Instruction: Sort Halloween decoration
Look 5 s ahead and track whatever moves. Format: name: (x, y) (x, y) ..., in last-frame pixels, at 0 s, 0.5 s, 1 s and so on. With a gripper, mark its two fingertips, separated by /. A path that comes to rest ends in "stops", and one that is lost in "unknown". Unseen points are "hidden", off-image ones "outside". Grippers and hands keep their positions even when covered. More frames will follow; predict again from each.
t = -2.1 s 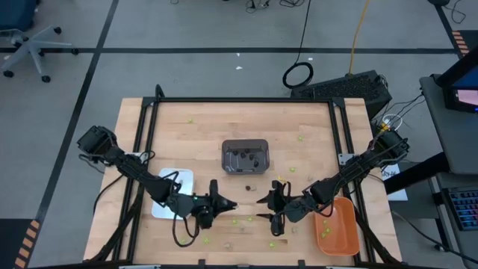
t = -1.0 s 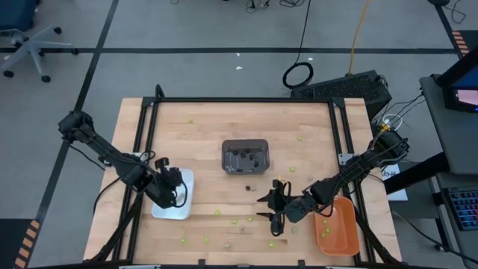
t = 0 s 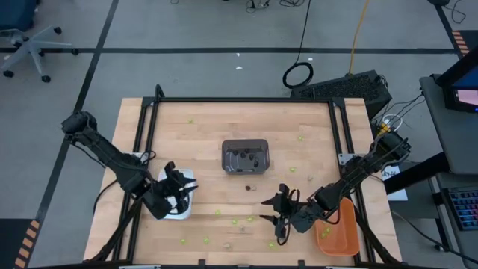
small beige skull decoration: (253, 188) (253, 188) (253, 188) (253, 188) (252, 190) (249, 198) (244, 208) stops
robot's left gripper: (196, 180)/(198, 186) (208, 188)/(209, 194) (211, 188)/(212, 194) (212, 187)/(213, 193) (212, 188)/(213, 194) (212, 188)/(213, 194) (214, 192)/(215, 198) (216, 193)/(216, 199) (217, 194)/(217, 200) (218, 195)/(218, 201) (220, 201)/(220, 208)
robot's right gripper: (260, 216)/(261, 205) (255, 202)/(257, 193) (253, 195)/(256, 185) (250, 194)/(253, 185) (252, 193)/(253, 190) (252, 202)/(253, 201) (243, 210)/(243, 208) stops

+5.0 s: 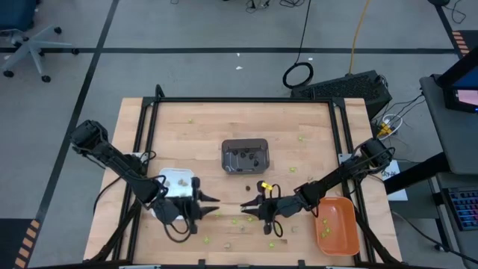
small beige skull decoration: (241, 208) (240, 207) (239, 206) (239, 207) (241, 207) (242, 209) (234, 209) (210, 194) (187, 183) stops
robot's left gripper: (220, 201)/(220, 208) (232, 212)/(230, 216) (242, 206)/(238, 210) (245, 207)/(242, 208) (244, 208)/(243, 209) (243, 212)/(242, 213) (235, 209)/(235, 211) (210, 191)/(209, 194) (184, 180)/(184, 183) (183, 184)/(183, 186) (186, 188)/(186, 190)
robot's right gripper: (242, 210)/(241, 208) (239, 209)/(239, 207) (238, 208)/(238, 206) (238, 208)/(238, 206) (238, 208)/(238, 206) (240, 214)/(239, 201) (244, 218)/(243, 204) (247, 224)/(245, 210) (244, 221)/(242, 206) stops

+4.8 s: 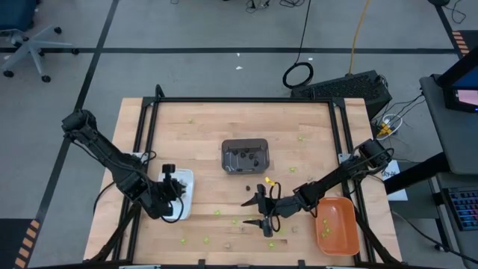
robot's left gripper: (185, 187)/(185, 190) (186, 187)/(186, 190) (187, 183)/(188, 191) (195, 180)/(197, 189) (205, 187)/(206, 197) (210, 186)/(211, 195) stops
robot's right gripper: (243, 221)/(241, 207) (245, 226)/(243, 211) (252, 229)/(250, 216) (253, 226)/(251, 216) (252, 220)/(251, 210) (251, 222)/(249, 213) (250, 218)/(250, 217) (248, 216)/(248, 216) (247, 212)/(247, 212) stops

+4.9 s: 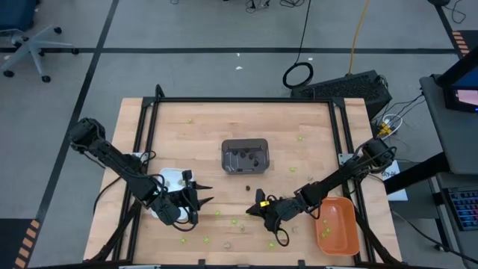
small green decoration: hidden hidden (246, 212) hidden hidden hidden hidden hidden hidden (322, 211) (322, 211)
robot's left gripper: (213, 188)/(214, 197) (213, 189)/(214, 198) (213, 191)/(214, 200) (212, 196)/(213, 205) (211, 198)/(212, 207) (211, 198)/(212, 207) (212, 197)/(212, 206) stops
robot's right gripper: (247, 213)/(247, 213) (247, 213)/(247, 213) (246, 213)/(246, 213) (249, 222)/(249, 222) (284, 225)/(284, 225) (325, 225)/(325, 225) (330, 222)/(331, 219) (315, 219)/(318, 212) (283, 209)/(285, 202) (285, 200)/(287, 192) (285, 199)/(287, 193)

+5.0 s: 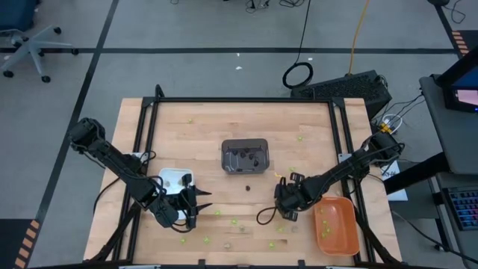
small beige skull decoration: hidden hidden hidden (243, 208) (240, 201) (240, 189) (240, 180) stops
robot's left gripper: (212, 194)/(213, 203) (212, 194)/(213, 203) (212, 194)/(213, 203) (213, 195)/(214, 204) (216, 195)/(217, 204) (225, 186)/(228, 195) (238, 179)/(242, 187) (238, 171)/(243, 179) (243, 172)/(245, 177) (245, 176)/(245, 176) (245, 180)/(245, 180)
robot's right gripper: (285, 199)/(287, 193) (284, 197)/(284, 197) (259, 207)/(259, 207) (241, 207)/(241, 207) (241, 204)/(241, 204) (241, 186)/(241, 186) (240, 180)/(240, 180) (239, 177)/(240, 176) stops

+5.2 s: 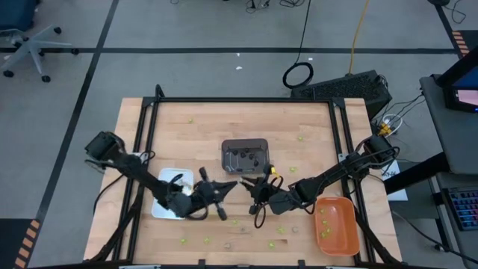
small beige skull decoration: (239, 180) (234, 205) (232, 204) (233, 204) hidden hidden hidden hidden (233, 203) (233, 205) (233, 208)
robot's left gripper: (237, 182)/(237, 182) (232, 203)/(232, 207) (228, 206)/(227, 215) (234, 205)/(234, 212) (238, 198)/(237, 206) (237, 200)/(237, 204) (237, 201)/(237, 204) (237, 200)/(237, 204) (237, 202)/(237, 205) (236, 204)/(236, 206) (229, 207)/(229, 209)
robot's right gripper: (241, 180)/(241, 179) (236, 205)/(236, 205) (235, 204)/(235, 203) (235, 204)/(235, 204) (234, 203)/(234, 203) (234, 203)/(234, 203) (234, 203)/(234, 203) (233, 201)/(233, 199) (234, 201)/(234, 198) (238, 199)/(238, 196) (245, 208)/(245, 204)

